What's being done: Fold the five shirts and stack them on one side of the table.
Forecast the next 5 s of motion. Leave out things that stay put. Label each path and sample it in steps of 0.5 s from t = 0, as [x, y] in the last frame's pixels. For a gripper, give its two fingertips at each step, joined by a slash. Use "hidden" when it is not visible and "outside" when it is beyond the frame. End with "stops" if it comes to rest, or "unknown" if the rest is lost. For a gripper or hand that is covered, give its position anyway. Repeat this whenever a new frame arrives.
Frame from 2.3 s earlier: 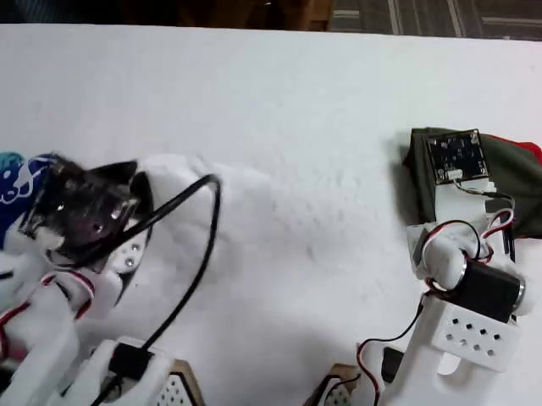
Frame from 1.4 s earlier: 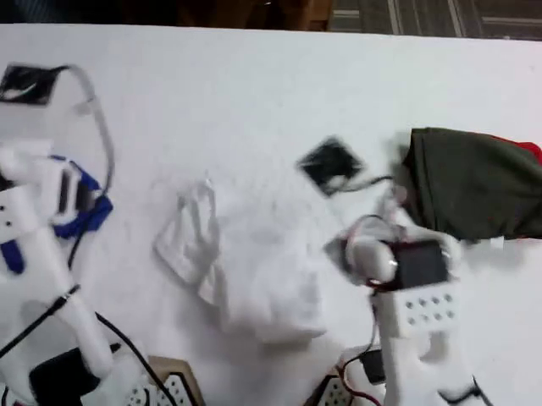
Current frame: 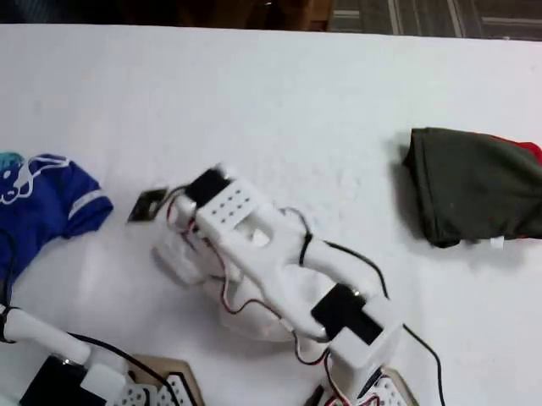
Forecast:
white shirt: [248, 267] [274, 206] [304, 187] [269, 236] [266, 251] [289, 242] [292, 243] [292, 243] [292, 243] [292, 237] [292, 224]
left gripper: outside outside [30, 237]/[4, 224] [35, 242]/[7, 229] [43, 241]/[11, 228] [79, 248]/[46, 229] [154, 259]/[129, 228] [203, 263]/[186, 231] [224, 265]/[212, 243] [235, 248]/[227, 234] [230, 203]/[224, 195]
right gripper: [193, 269]/[207, 250] [288, 174]/[299, 164] [343, 151]/[353, 146] [293, 201]/[302, 194] [294, 219]/[304, 212] [343, 202]/[356, 196] [388, 205]/[404, 201] [412, 217]/[429, 215] [419, 225]/[436, 223] [424, 230]/[441, 228] [425, 230]/[442, 228]

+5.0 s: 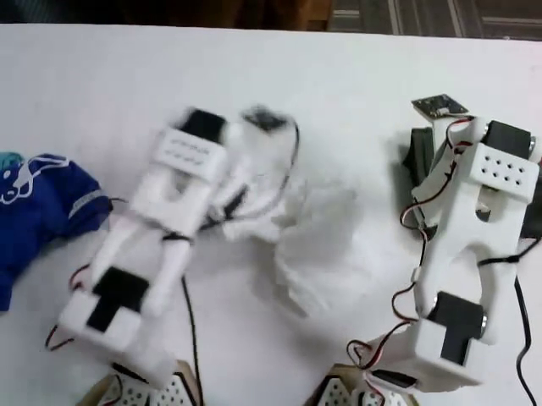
white shirt: [292, 224] [182, 203] [172, 217] [158, 221] [139, 225] [136, 226] [146, 227] [141, 228] [132, 233] [132, 234] [147, 224]
left gripper: [230, 203]/[224, 195] [114, 152]/[106, 148] [102, 195]/[91, 191] [75, 229]/[65, 226] [53, 252]/[43, 249] [48, 257]/[37, 254] [47, 258]/[36, 255] [41, 265]/[31, 262] [36, 274]/[26, 271] [34, 279]/[24, 277] [34, 279]/[24, 277]
right gripper: [425, 230]/[442, 228] [419, 233]/[436, 230] [318, 221]/[339, 207] [225, 245]/[246, 222] [184, 274]/[202, 251] [190, 282]/[202, 266] [221, 229]/[231, 218] [185, 250]/[200, 231] [154, 280]/[166, 265] [170, 269]/[179, 260] [253, 207]/[266, 200]

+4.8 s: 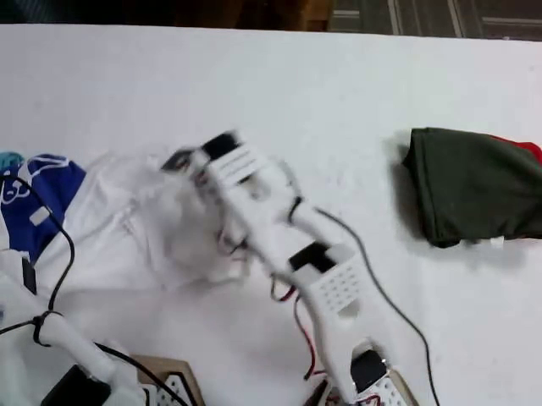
white shirt: [140, 230] [157, 215] [161, 211] [161, 215] [159, 219] [158, 220] [158, 220] [158, 220] [158, 220] [160, 218] [163, 216]
left gripper: [34, 279]/[24, 277] [34, 279]/[24, 277] [35, 278]/[25, 275] [51, 215]/[22, 207] [147, 194]/[116, 179] [186, 210]/[161, 190] [199, 222]/[174, 203] [201, 227]/[183, 211] [200, 229]/[189, 218] [171, 246]/[163, 238] [140, 265]/[131, 256]
right gripper: [216, 228]/[224, 220] [310, 175]/[328, 169] [295, 155]/[317, 143] [289, 166]/[310, 155] [366, 149]/[389, 143] [419, 161]/[445, 161] [423, 169]/[447, 167] [423, 169]/[447, 167] [397, 153]/[422, 150] [324, 147]/[347, 138] [271, 161]/[287, 151]

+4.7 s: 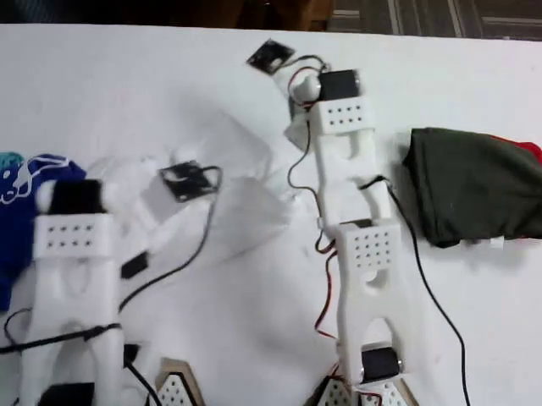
white shirt: [161, 217] [165, 216] [174, 222] [183, 228] [189, 230] [191, 228] [191, 228] [193, 228] [195, 230] stops
left gripper: [152, 258]/[144, 250] [131, 269]/[123, 261] [131, 270]/[123, 261] [131, 270]/[123, 262] [131, 267]/[122, 259] [130, 262]/[121, 254] [129, 258]/[120, 250] [145, 232]/[136, 223] [171, 189]/[148, 173] [142, 222]/[112, 199] [97, 284]/[69, 261]
right gripper: [290, 152]/[312, 140] [258, 167]/[271, 159] [289, 175]/[300, 168] [319, 183]/[330, 177] [329, 179]/[342, 173] [312, 167]/[331, 159] [302, 163]/[323, 155] [296, 170]/[311, 162] [325, 182]/[335, 176] [346, 179]/[356, 174] [346, 179]/[356, 174]

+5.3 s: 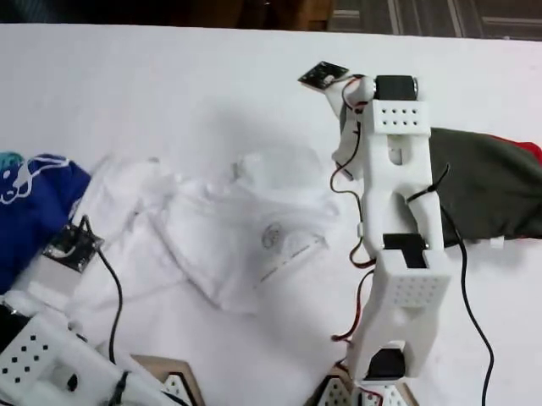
white shirt: [195, 233] [195, 233] [195, 233] [195, 233] [195, 233] [195, 233] [195, 233] [195, 232] [195, 230] [193, 218] [193, 223]
left gripper: [80, 304]/[51, 283] [85, 306]/[58, 288] [93, 308]/[73, 295] [91, 305]/[76, 295] [87, 301]/[76, 294] [89, 302]/[79, 296] [90, 303]/[80, 296] [90, 303]/[80, 296] [90, 303]/[80, 296] [59, 279]/[49, 275] [53, 266]/[42, 262]
right gripper: [346, 179]/[356, 174] [335, 190]/[346, 184] [335, 188]/[347, 182] [301, 191]/[316, 182] [258, 195]/[277, 182] [194, 196]/[213, 177] [168, 214]/[183, 192] [171, 222]/[181, 210] [180, 213]/[188, 205] [203, 173]/[213, 165] [250, 161]/[271, 144]

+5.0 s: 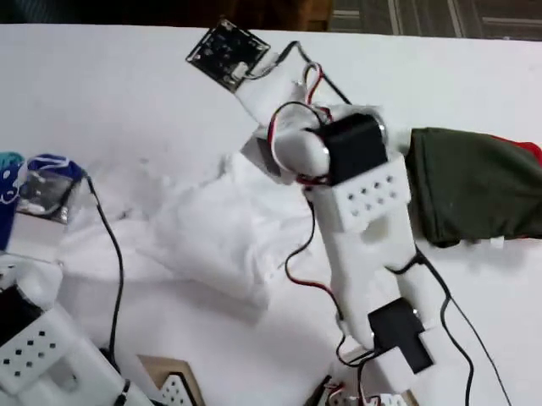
left gripper: [53, 266]/[42, 262] [73, 274]/[62, 270] [85, 279]/[75, 275] stops
right gripper: [250, 161]/[271, 144] [239, 183]/[259, 168] [224, 198]/[245, 184] [215, 204]/[234, 189] [221, 207]/[233, 197] [222, 178]/[232, 170] [228, 209]/[243, 199] [237, 225]/[256, 213] [236, 225]/[255, 213] [232, 231]/[251, 219] [225, 242]/[244, 229]

